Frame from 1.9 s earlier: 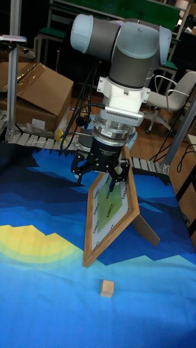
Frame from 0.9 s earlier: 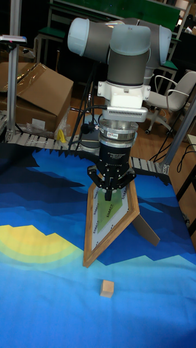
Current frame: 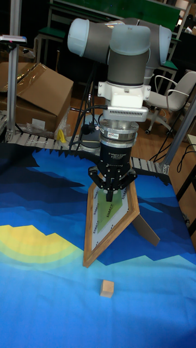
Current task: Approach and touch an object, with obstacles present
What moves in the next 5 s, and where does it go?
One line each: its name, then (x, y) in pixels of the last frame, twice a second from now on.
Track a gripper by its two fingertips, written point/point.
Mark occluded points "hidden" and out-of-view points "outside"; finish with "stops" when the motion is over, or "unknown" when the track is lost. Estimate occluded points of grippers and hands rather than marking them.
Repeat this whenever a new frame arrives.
black two-finger gripper: (108, 201)/(111, 201) (103, 200)/(106, 200) stops

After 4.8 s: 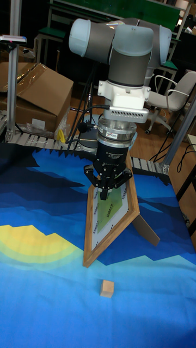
black two-finger gripper: (102, 199)/(104, 200) (101, 199)/(104, 200) (101, 199)/(104, 199) (101, 199)/(104, 200) (101, 199)/(104, 200) (101, 200)/(104, 200) (100, 201)/(103, 201) (99, 203)/(102, 203) (97, 204)/(100, 204) (98, 204)/(101, 204) (99, 204)/(102, 205)

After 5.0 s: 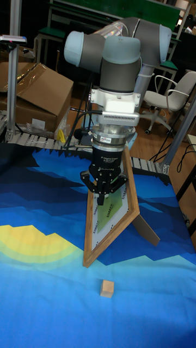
black two-finger gripper: (99, 204)/(102, 205) (90, 197)/(92, 197) (84, 192)/(87, 193) (85, 193)/(88, 193) (86, 193)/(89, 194) (86, 194)/(88, 195) (85, 195)/(88, 196) (85, 196)/(87, 196) (85, 203)/(88, 204) (86, 213)/(89, 213) (84, 227)/(86, 227)

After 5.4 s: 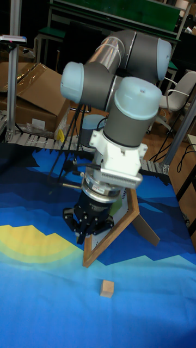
black two-finger gripper: (78, 243)/(81, 244) (81, 252)/(84, 253) (85, 261)/(88, 261) (87, 268)/(90, 269) (92, 280)/(96, 280) (98, 291)/(101, 292) (100, 294)/(103, 294) (100, 293)/(103, 293) (99, 291)/(102, 292) (97, 292)/(100, 292) (99, 293)/(102, 293)

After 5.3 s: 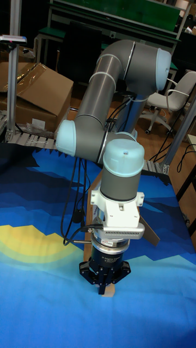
small wooden cube: (108, 288) (112, 288) (117, 287) stops
black two-finger gripper: (100, 294)/(103, 294) (104, 293)/(107, 294) (109, 293)/(112, 293) (98, 286)/(101, 286) (83, 278)/(86, 279) (79, 251)/(81, 252) (79, 237)/(81, 237) (83, 235)/(86, 235) (85, 230)/(88, 231) (80, 214)/(83, 215) (76, 198)/(78, 198)

